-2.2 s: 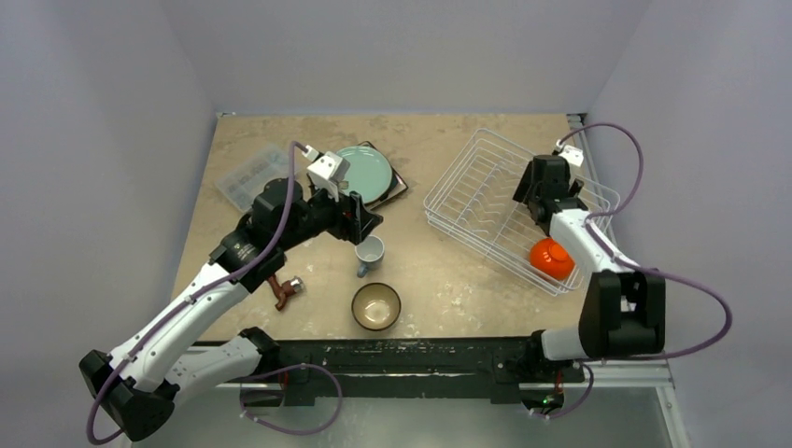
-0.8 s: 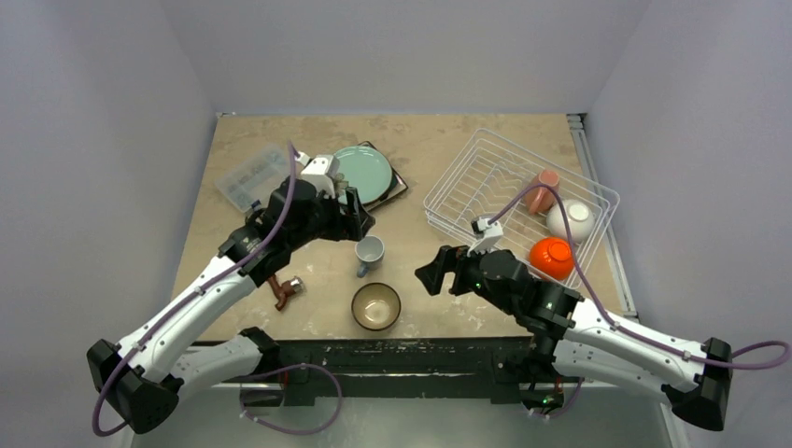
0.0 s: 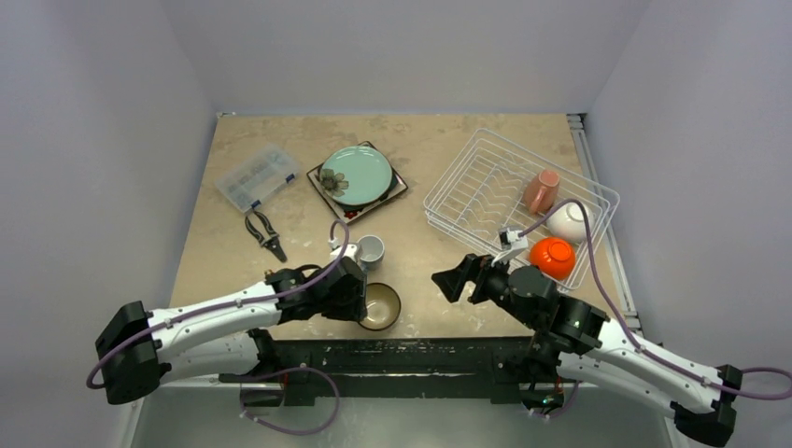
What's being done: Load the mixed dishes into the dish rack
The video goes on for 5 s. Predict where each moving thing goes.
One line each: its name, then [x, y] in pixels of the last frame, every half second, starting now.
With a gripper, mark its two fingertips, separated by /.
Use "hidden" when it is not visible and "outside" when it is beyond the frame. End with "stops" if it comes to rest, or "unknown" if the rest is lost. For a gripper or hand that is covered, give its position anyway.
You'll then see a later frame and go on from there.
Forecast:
brown bowl: [376, 306] [376, 306] [392, 269] [389, 247] [389, 242] [393, 244] stops
robot's left gripper: [348, 310]/[365, 313] [351, 309]/[360, 310] [368, 272]/[370, 273] [372, 213]/[374, 214] [376, 224]/[378, 226] [381, 228]/[383, 230] [381, 228]/[383, 229] [383, 227]/[385, 229] [385, 227]/[386, 229] [384, 228]/[385, 229] [378, 219]/[391, 230]
robot's right gripper: [432, 275]/[461, 269] [432, 278]/[461, 273] [433, 280]/[463, 275] [434, 275]/[464, 272] [403, 266]/[424, 253] [386, 256]/[404, 246] [392, 256]/[403, 247] [397, 257]/[405, 248] [401, 258]/[407, 248] stops

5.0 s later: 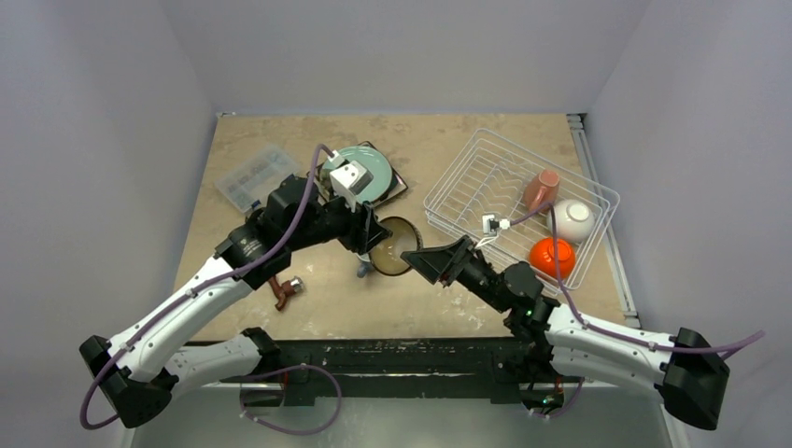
brown bowl: [395, 246] [421, 231] [470, 212] hidden hidden [515, 235] [520, 239] stops
robot's left gripper: [378, 218]/[391, 231] [366, 210]/[386, 227] [362, 208]/[383, 225] stops
robot's right gripper: [403, 253]/[409, 250] [426, 240]/[436, 242] [468, 206]/[492, 212] [498, 220]/[528, 227] [506, 223]/[535, 227] [504, 231]/[531, 231] [508, 232]/[535, 230] [510, 232]/[536, 230] [509, 235]/[545, 232] [502, 235]/[541, 232] [495, 225]/[535, 227]

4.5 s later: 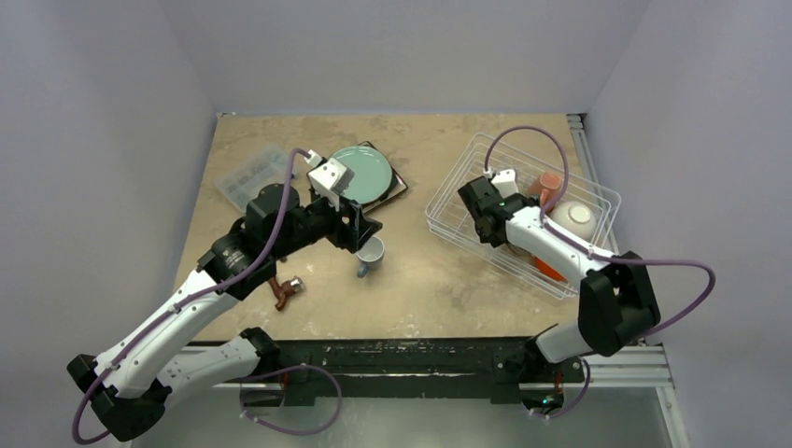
robot's left gripper: [360, 205]/[381, 223] [361, 206]/[382, 223] [361, 206]/[382, 223] [361, 206]/[382, 223] [361, 206]/[382, 223] [361, 206]/[382, 223] [359, 204]/[382, 222] [357, 204]/[385, 223] [341, 202]/[372, 219] [344, 215]/[374, 231] [348, 241]/[367, 254]
robot's right gripper: [502, 235]/[540, 232] [495, 224]/[535, 227] [510, 217]/[546, 226] [510, 226]/[540, 234] [530, 215]/[549, 224] [519, 208]/[547, 218] [464, 214]/[497, 217] [430, 220]/[461, 220] [412, 231]/[442, 229] [422, 229]/[454, 227] [420, 232]/[454, 230]

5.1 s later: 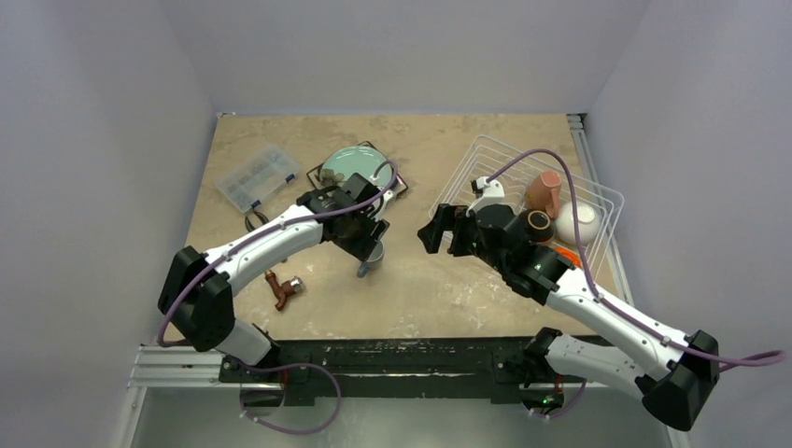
grey-blue mug: [369, 254] [369, 254] [369, 254] [365, 240] [361, 234] [357, 228] [373, 240] [387, 254] [394, 264] [394, 265] [401, 263]
robot's left gripper: [348, 244]/[367, 256] [353, 244]/[367, 254] [358, 246]/[360, 247] [355, 230]/[357, 231] [347, 223]/[349, 225] [338, 218]/[340, 220] [357, 227]/[359, 228] [371, 238]/[372, 240] [377, 246]/[378, 248] stops
robot's right gripper: [420, 232]/[454, 229] [418, 232]/[451, 229] [416, 233]/[449, 231] [417, 234]/[450, 232] [409, 236]/[440, 234] [396, 237]/[422, 232] [404, 246]/[416, 225] [400, 263]/[399, 235] [396, 281]/[386, 250] [389, 281]/[378, 253] [389, 276]/[381, 257]

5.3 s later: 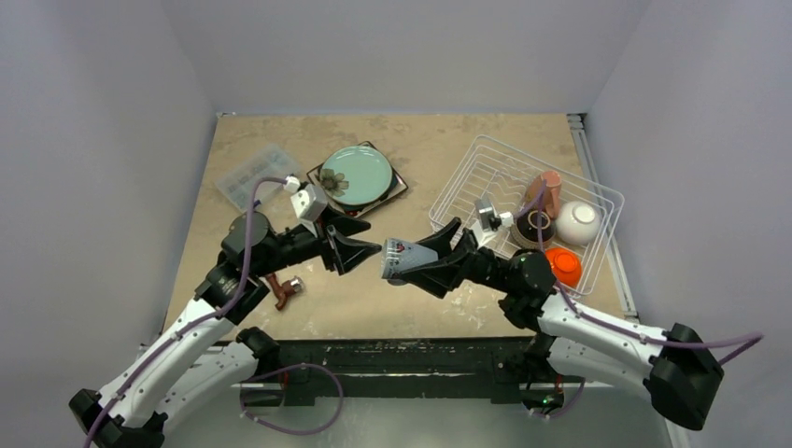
grey-blue mug: [410, 260] [457, 200] hidden hidden hidden [486, 166] stops
robot's left gripper: [370, 225]/[380, 244] [333, 196]/[365, 217] [324, 163]/[362, 183] [334, 170]/[372, 196] [331, 165]/[369, 189] [331, 165]/[368, 187] [328, 164]/[365, 182] [328, 163]/[364, 180] [326, 162]/[362, 174] [305, 164]/[336, 158] [310, 192]/[335, 183]
robot's right gripper: [400, 270]/[398, 250] [447, 205]/[471, 198] [481, 155]/[506, 146] [483, 156]/[501, 142] [482, 163]/[497, 147] [484, 171]/[497, 155] [483, 174]/[496, 157] [473, 178]/[492, 151] [478, 159]/[509, 135] [470, 192]/[507, 175] [464, 213]/[496, 213]

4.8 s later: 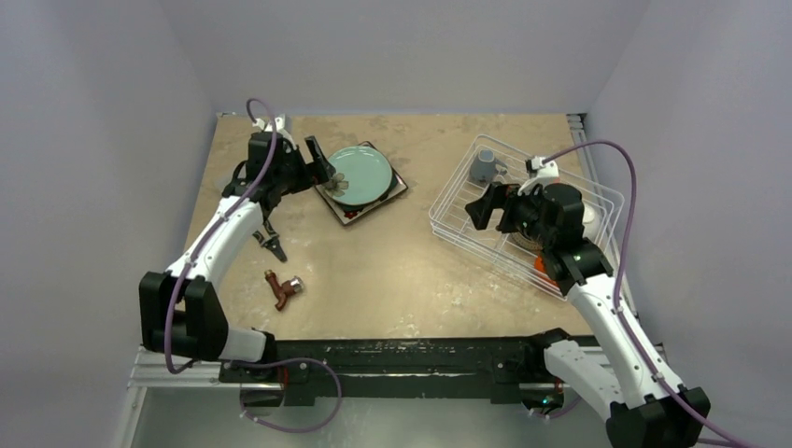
round green flower plate: [355, 174] [355, 174] [355, 174] [355, 174] [355, 174] [356, 179] [353, 185] stops
robot's left gripper: [303, 181]/[334, 170] [318, 197]/[332, 192] [319, 197]/[333, 191] [322, 196]/[334, 190] [329, 198]/[336, 194] [330, 194]/[331, 193] [322, 203]/[323, 202] [322, 211]/[326, 208] [324, 217]/[334, 208] [326, 206]/[332, 201] [332, 202]/[334, 200]
robot's right gripper: [467, 205]/[501, 203] [466, 215]/[498, 215] [466, 217]/[497, 217] [465, 220]/[495, 221] [463, 218]/[492, 220] [464, 218]/[493, 220] [465, 220]/[493, 222] [465, 220]/[493, 223] [461, 221]/[489, 224] stops

